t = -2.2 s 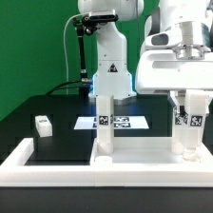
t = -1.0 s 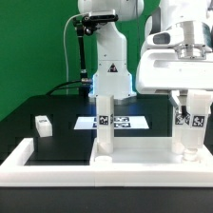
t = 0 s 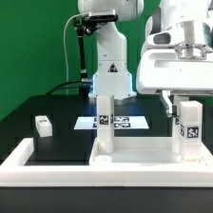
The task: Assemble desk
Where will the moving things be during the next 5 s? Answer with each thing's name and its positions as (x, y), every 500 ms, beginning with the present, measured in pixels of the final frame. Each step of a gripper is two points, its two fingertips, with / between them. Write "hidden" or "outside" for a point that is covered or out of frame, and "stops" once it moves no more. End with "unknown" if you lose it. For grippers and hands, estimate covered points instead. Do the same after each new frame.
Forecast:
robot gripper: (174, 112)/(211, 112) (174, 112)/(211, 112) (174, 112)/(211, 112) (165, 102)/(207, 103) (162, 97)/(206, 98) (178, 106)/(211, 108) (179, 107)/(210, 109) (180, 108)/(206, 110) (182, 107)/(201, 112) (187, 107)/(198, 112) (190, 106)/(199, 114)

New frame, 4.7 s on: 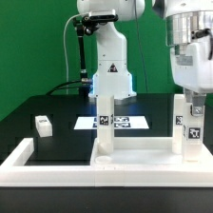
robot gripper: (190, 106)/(197, 112) (189, 106)/(200, 114) (187, 107)/(206, 114) (179, 109)/(211, 113) (181, 114)/(211, 115) (184, 116)/(207, 117) (187, 115)/(202, 120) (189, 115)/(200, 122) (183, 116)/(208, 120) (181, 117)/(211, 118) (183, 116)/(209, 116)

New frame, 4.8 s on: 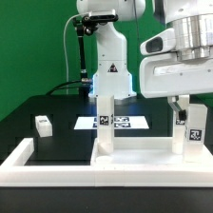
robot gripper: (183, 116)/(211, 115) (182, 115)/(202, 118) (182, 113)/(191, 120) (180, 114)/(194, 120) (177, 117)/(207, 119) (176, 120)/(211, 118) (180, 121)/(211, 119) (183, 120)/(204, 121) (184, 118)/(194, 124) (183, 118)/(192, 127) (182, 116)/(209, 120)

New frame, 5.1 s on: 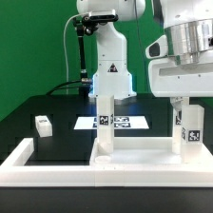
white desk leg: (192, 134) (191, 134) (190, 134) (184, 134) (175, 133) (173, 133) (179, 131) stops
white desk top: (152, 155) (150, 155) (149, 155) (143, 153) (136, 150) (136, 151) (137, 153) stops
robot gripper: (182, 116)/(211, 117) (181, 118)/(208, 118) (179, 119)/(204, 119) (173, 120)/(196, 121) (162, 118)/(184, 122) (146, 109)/(170, 112) (97, 74)/(130, 74) (93, 78)/(127, 77) (61, 78)/(95, 75) (41, 83)/(79, 79) (29, 98)/(64, 93)

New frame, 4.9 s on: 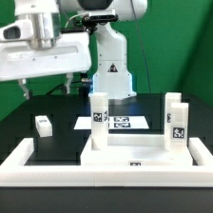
white desk leg: (44, 126) (44, 126) (44, 126) (44, 126) (44, 126) (44, 126) (46, 126) (48, 126) (48, 120) (47, 93) (55, 84)
robot gripper: (30, 95)/(65, 91) (27, 107)/(61, 102) (30, 116)/(63, 109) (31, 119)/(62, 112) (30, 122)/(59, 116) (34, 127)/(61, 121) (39, 127)/(59, 123) (41, 126)/(55, 124) (40, 120)/(55, 117) (39, 93)/(56, 90) (45, 80)/(64, 78)

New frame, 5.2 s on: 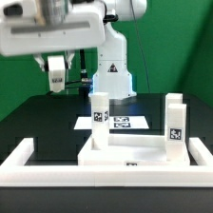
white desk leg: (57, 74) (55, 86) (86, 88) (79, 89) (87, 94) (110, 95) (91, 98) (88, 111) (91, 121) (92, 126) (90, 127)
robot gripper: (47, 67)/(66, 65) (45, 75)/(65, 74) (75, 73)/(97, 71) (67, 72)/(91, 73) (76, 76)/(99, 76) (98, 78)/(120, 77) (79, 82)/(101, 80) (77, 95)/(99, 94) (80, 104)/(102, 103) (81, 110)/(102, 109) (80, 112)/(101, 112)

